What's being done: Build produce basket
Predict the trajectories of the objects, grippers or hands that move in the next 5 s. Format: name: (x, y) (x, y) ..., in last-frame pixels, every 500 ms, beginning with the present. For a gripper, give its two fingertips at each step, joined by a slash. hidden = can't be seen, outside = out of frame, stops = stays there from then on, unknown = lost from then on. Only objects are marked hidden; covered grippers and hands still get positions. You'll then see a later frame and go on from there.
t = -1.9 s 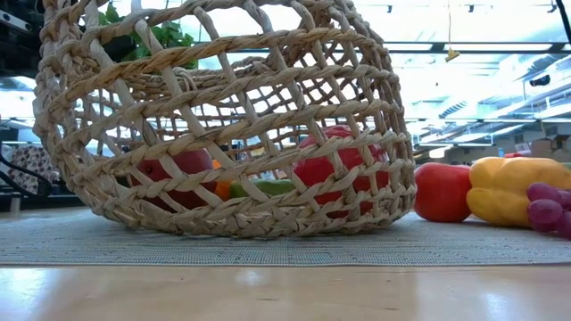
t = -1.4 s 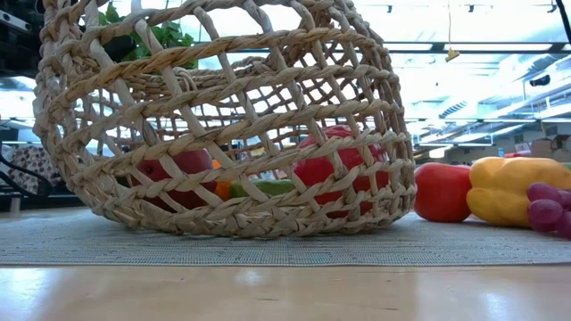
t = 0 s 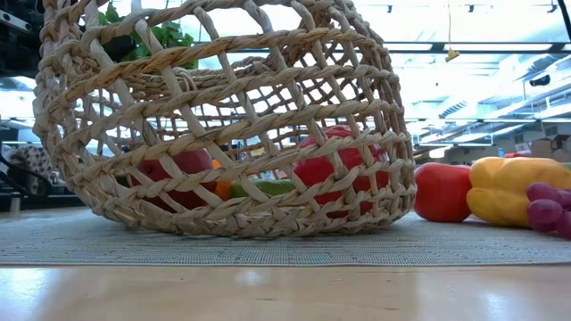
dark red plum: hidden (228, 9) (232, 12) (233, 12) (230, 7) (227, 3) (208, 19) (203, 74) (235, 129) (294, 165) (302, 168)
red pomegranate: (341, 172) (341, 172) (341, 172) (341, 172) (341, 172) (341, 172) (341, 172) (341, 172) (343, 171) (350, 172) (356, 174)
black robot gripper: outside outside (221, 2)/(234, 0) outside outside outside (184, 11)/(196, 0) (172, 64)/(188, 56) (166, 74)/(192, 68) (170, 43)/(205, 37) outside

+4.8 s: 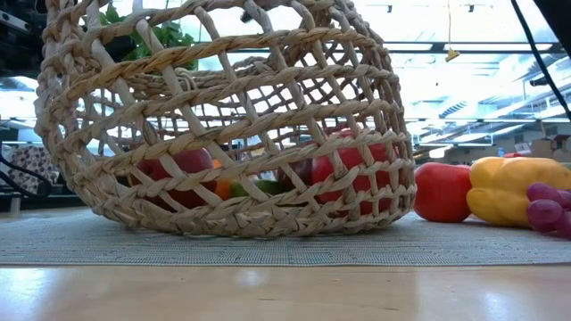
black robot gripper: outside outside (336, 61)/(347, 60) (362, 114)/(372, 116) (385, 126)/(395, 128) (397, 132)/(410, 136) (409, 167)/(431, 179) (409, 152)/(426, 157) (412, 166)/(431, 166) (411, 160)/(428, 159) (405, 141)/(418, 140)

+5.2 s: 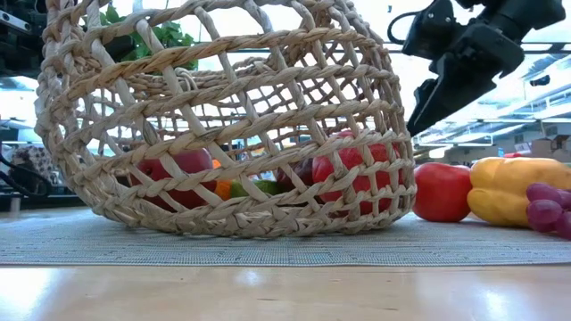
red tomato: (442, 192) (442, 192) (442, 192) (427, 179) (411, 157) (391, 102) (372, 46) (356, 2) hidden hidden hidden
black robot gripper: (402, 135)/(412, 136) (418, 154)/(439, 148) (426, 171)/(443, 180) (415, 158)/(429, 168) (402, 138)/(413, 148) (381, 89)/(395, 95) (361, 39)/(376, 42) (344, 0)/(361, 0) outside outside outside

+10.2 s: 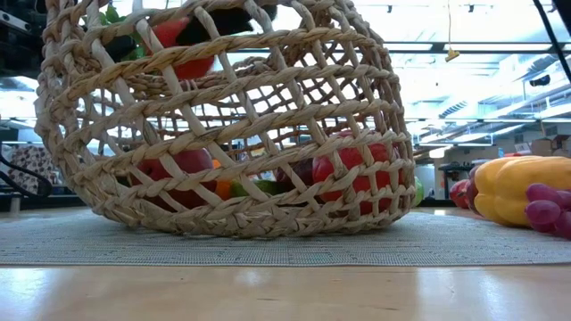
red tomato: (181, 48) (243, 152) (159, 167) (171, 169) stops
yellow bell pepper: (527, 191) (527, 191) (527, 191) (527, 191) (527, 191) (527, 191) (527, 191) (528, 190) (533, 189) (542, 191) (546, 193)
dark red apple: (174, 177) (165, 177) (139, 174) (137, 174) (150, 176) stops
purple grapes: (550, 210) (550, 210) (550, 210) (550, 210) (550, 210) (550, 210) (550, 210) (553, 209) (564, 203) (563, 208) (562, 210)
black robot gripper: (183, 46)/(176, 41) (206, 86)/(227, 76) outside (319, 61)/(333, 59) (378, 80)/(389, 81) (422, 86)/(427, 89) (480, 131)/(494, 135) (487, 151)/(518, 153) (484, 174)/(511, 181) (488, 187)/(513, 196) (490, 192)/(511, 202)

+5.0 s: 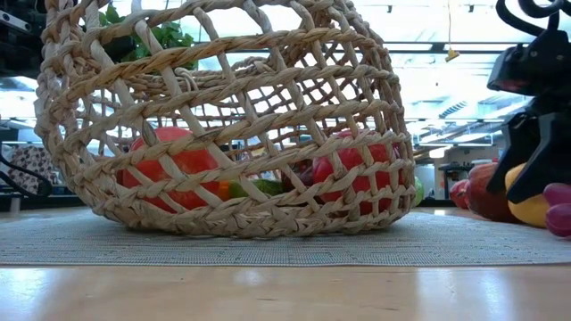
yellow bell pepper: (546, 193) (532, 185) (513, 161) (470, 90) (432, 29) (404, 1) (380, 1) (362, 1) (355, 0) hidden hidden
black robot gripper: (490, 192)/(511, 202) (472, 178)/(486, 187) (449, 156)/(462, 163) (418, 80)/(421, 80) (400, 34)/(397, 30) outside outside (332, 1)/(346, 0) (321, 4)/(337, 2) outside outside

